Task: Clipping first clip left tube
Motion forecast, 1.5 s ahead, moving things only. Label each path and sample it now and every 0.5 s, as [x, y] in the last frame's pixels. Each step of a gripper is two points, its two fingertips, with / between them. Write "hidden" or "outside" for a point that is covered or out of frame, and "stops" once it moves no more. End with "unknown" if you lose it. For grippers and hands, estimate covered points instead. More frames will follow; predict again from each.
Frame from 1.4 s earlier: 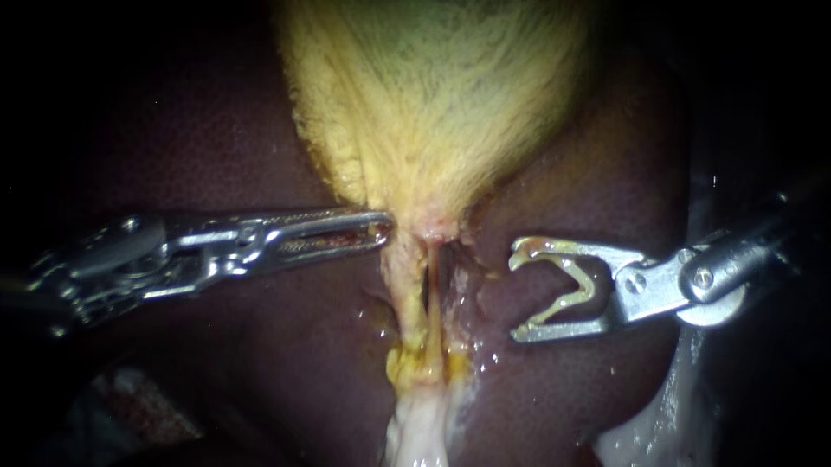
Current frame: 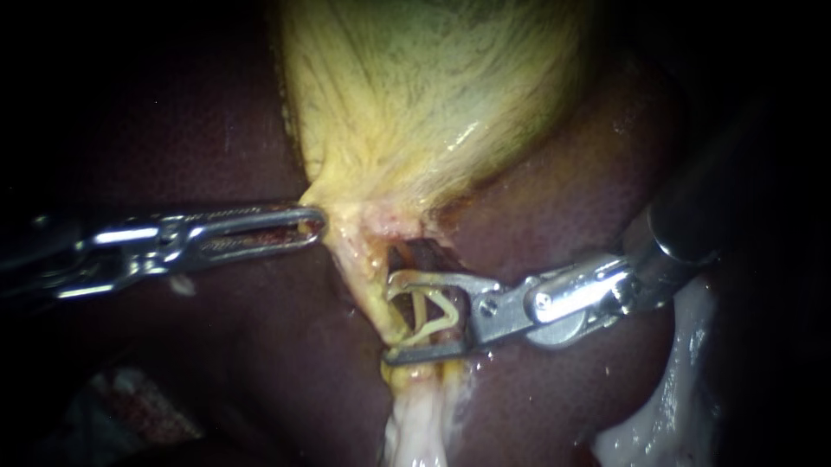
pale surgical clip: [423, 315] [409, 335] [395, 354] [388, 363]
thick pale tube (cystic duct): [367, 288] [376, 286] [383, 285] [384, 285]
left gripper: [325, 217]/[322, 231] [343, 209]/[341, 223] [359, 202]/[357, 216] [366, 198]/[364, 213]
right gripper: [391, 279]/[386, 359] [379, 299]/[374, 376] [367, 320]/[364, 393] [360, 332]/[358, 402]

